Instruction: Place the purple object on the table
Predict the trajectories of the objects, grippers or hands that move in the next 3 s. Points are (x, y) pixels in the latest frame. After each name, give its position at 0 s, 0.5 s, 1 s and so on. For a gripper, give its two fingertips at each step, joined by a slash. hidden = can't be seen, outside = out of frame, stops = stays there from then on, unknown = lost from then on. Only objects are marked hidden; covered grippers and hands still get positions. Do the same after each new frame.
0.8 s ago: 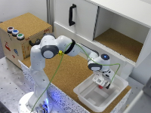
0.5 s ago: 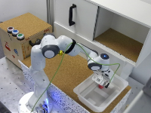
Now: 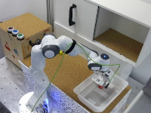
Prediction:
gripper: (106, 82)/(101, 78) (106, 81)/(103, 80) (107, 75)/(104, 73) (101, 66)/(98, 64) (91, 60)/(88, 58) (86, 63)/(83, 61) (86, 66)/(83, 65)

